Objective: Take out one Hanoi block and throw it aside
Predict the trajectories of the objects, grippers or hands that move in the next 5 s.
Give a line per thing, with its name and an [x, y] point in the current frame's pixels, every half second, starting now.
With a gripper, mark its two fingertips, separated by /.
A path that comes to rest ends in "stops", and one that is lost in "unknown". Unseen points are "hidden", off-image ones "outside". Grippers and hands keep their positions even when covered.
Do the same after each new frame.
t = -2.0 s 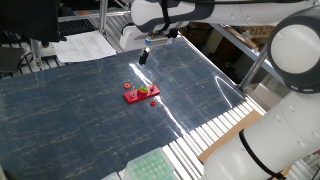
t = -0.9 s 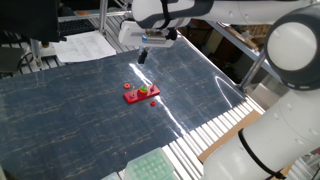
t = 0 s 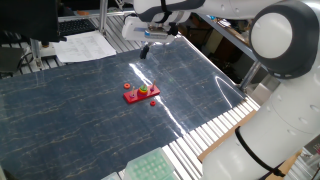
robot gripper: [141, 58]/[144, 58] [142, 58]/[146, 58] [142, 58]/[146, 58] [142, 58]/[146, 59] [143, 58]/[146, 59] [144, 59]/[147, 60] [147, 62]/[150, 62] [148, 66]/[151, 66] [147, 70]/[150, 71] [147, 73]/[149, 73] [146, 75]/[149, 75]

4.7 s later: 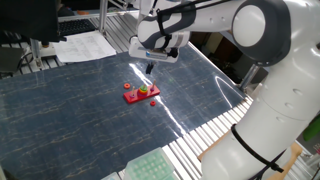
robot gripper: [146, 73]/[149, 74] [146, 76]/[149, 76] [146, 77]/[148, 78] [146, 78]/[148, 79] [145, 78]/[148, 79] [145, 79]/[147, 80] [144, 80]/[146, 81] [143, 80]/[146, 81] [143, 80]/[146, 81] [140, 80]/[148, 82] [136, 79]/[153, 83]

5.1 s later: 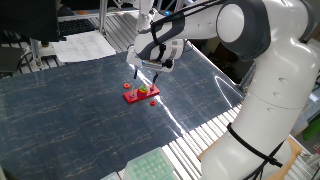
robot gripper: [135, 79]/[154, 83] [135, 79]/[154, 83] [134, 82]/[153, 86] [134, 85]/[153, 89] [134, 86]/[153, 90] [134, 87]/[153, 91] [134, 87]/[153, 91] [134, 87]/[153, 91] [134, 87]/[151, 91] [139, 88]/[147, 89] [139, 88]/[147, 89]

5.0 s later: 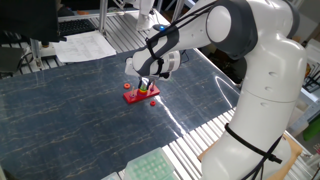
green Hanoi ring: [143, 89] [144, 89] [145, 85] [146, 82] [144, 79] [140, 74] [138, 74] [138, 76] [138, 78] [138, 80] [138, 82]
robot gripper: [139, 88]/[147, 89] [139, 88]/[148, 89] [141, 85]/[149, 87] [141, 83]/[150, 84] [139, 79]/[147, 80] [136, 75]/[144, 76] [134, 74]/[143, 75] [134, 76]/[142, 77] [133, 78]/[142, 78] [131, 78]/[144, 78] [130, 78]/[145, 79]

